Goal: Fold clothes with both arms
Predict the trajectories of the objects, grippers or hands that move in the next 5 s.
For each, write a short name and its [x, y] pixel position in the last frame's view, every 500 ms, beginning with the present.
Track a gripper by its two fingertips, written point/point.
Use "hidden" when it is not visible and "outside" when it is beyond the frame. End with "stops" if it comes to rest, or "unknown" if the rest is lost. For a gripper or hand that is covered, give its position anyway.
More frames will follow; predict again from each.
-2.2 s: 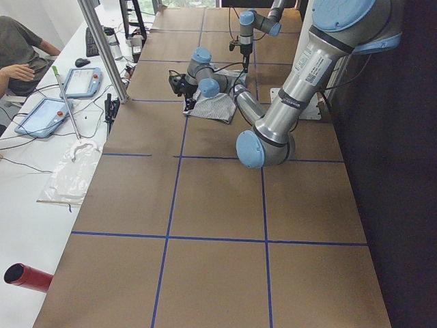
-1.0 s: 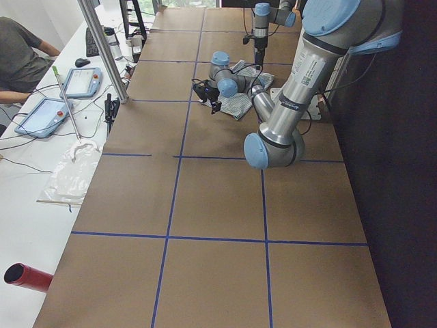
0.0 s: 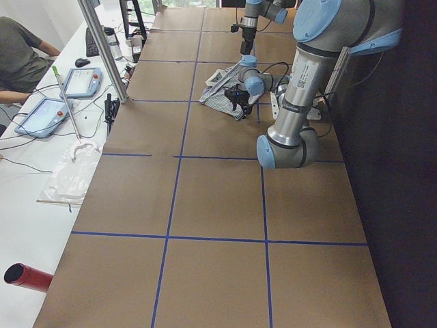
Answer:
striped shirt: [231, 91] [231, 91] [228, 92] [224, 96] [218, 99] [212, 102] [208, 103] [204, 105] stops
robot's left gripper: [243, 119]/[235, 111] [241, 121]/[233, 114] [234, 118]/[234, 118] [219, 117]/[219, 117] [196, 119]/[195, 119] [173, 110]/[173, 110] [161, 110]/[161, 110] [160, 109]/[158, 102] [164, 116]/[160, 103] [176, 121]/[173, 108] [181, 123]/[178, 109]
robot's right gripper: [243, 62]/[248, 59] [243, 62]/[248, 59] [243, 62]/[248, 59] [243, 62]/[247, 59] [243, 62]/[247, 59] [243, 62]/[247, 59] [243, 62]/[247, 59] [242, 63]/[246, 60] [239, 69]/[242, 65] [235, 82]/[237, 74] [236, 93]/[236, 83]

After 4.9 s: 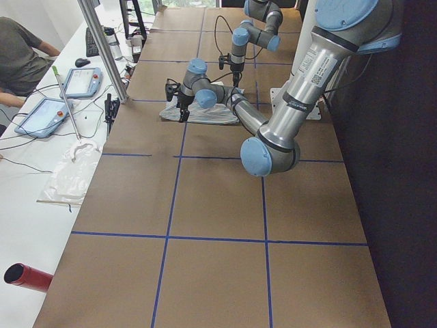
robot's right gripper: [236, 91]/[236, 82] [238, 98]/[237, 87] [240, 97]/[238, 86] [242, 97]/[240, 85] [243, 95]/[240, 83] [244, 89]/[241, 77] [243, 81]/[240, 69] [232, 87]/[229, 76] [225, 94]/[222, 83] [224, 94]/[221, 83] [222, 90]/[219, 79]

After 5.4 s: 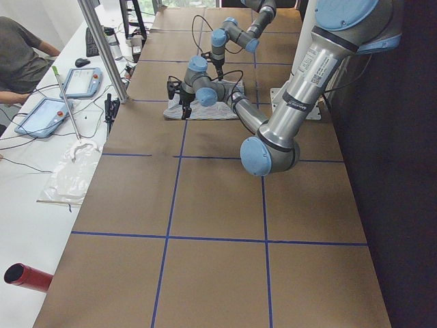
robot's left gripper: [183, 119]/[181, 105] [183, 119]/[181, 105] [184, 120]/[182, 106] [184, 120]/[182, 106] [184, 119]/[181, 105] [185, 116]/[183, 102] [203, 112]/[198, 98] [235, 114]/[226, 104] [242, 118]/[233, 109] stops
robot's right gripper: [221, 81]/[218, 70] [218, 79]/[215, 68] [202, 89]/[199, 77] [195, 90]/[192, 79] [191, 85]/[188, 75] [185, 75]/[182, 65] [191, 74]/[188, 65] [199, 71]/[198, 63] stops

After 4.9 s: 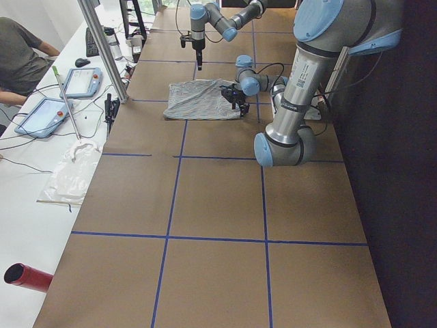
robot's right gripper: [201, 72]/[200, 64] [201, 72]/[200, 64] [202, 72]/[201, 64] [202, 72]/[201, 64] [204, 73]/[205, 66] [215, 81]/[221, 74] [227, 90]/[237, 84] [234, 93]/[244, 87] stops

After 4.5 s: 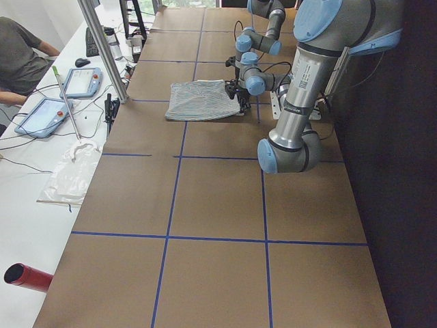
robot's left gripper: [242, 113]/[241, 112] [242, 113]/[241, 112] [242, 113]/[241, 113] [242, 113]/[241, 113] [242, 112]/[242, 111] [245, 107]/[245, 107] [254, 103]/[254, 103] [249, 104]/[249, 104] [231, 103]/[231, 103] [218, 104]/[218, 104] [182, 116]/[180, 111]
robot's right gripper: [236, 94]/[246, 88] [235, 94]/[246, 88] [237, 95]/[244, 90] [240, 93]/[241, 93] [240, 92]/[240, 92] [244, 89]/[245, 88] [251, 87]/[252, 86] [243, 84]/[244, 84] [227, 81]/[227, 81] [212, 83]/[213, 83] [184, 84]/[188, 82]

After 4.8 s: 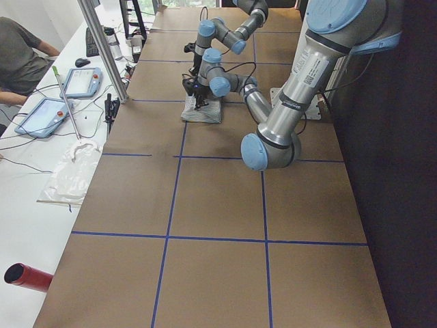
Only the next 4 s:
robot's left gripper: [196, 109]/[196, 108] [176, 119]/[172, 108] [180, 115]/[175, 101] [192, 112]/[186, 99] [195, 107]/[188, 95] [191, 110]/[185, 98] [187, 111]/[181, 99] [167, 118]/[162, 104] [153, 123]/[151, 108]
robot's right gripper: [196, 84]/[197, 83] [176, 81]/[184, 77] [176, 80]/[185, 74] [179, 72]/[185, 64] [177, 58]/[181, 51] [177, 53]/[182, 47] [177, 51]/[182, 45] [181, 49]/[186, 43] [187, 42]/[190, 37]

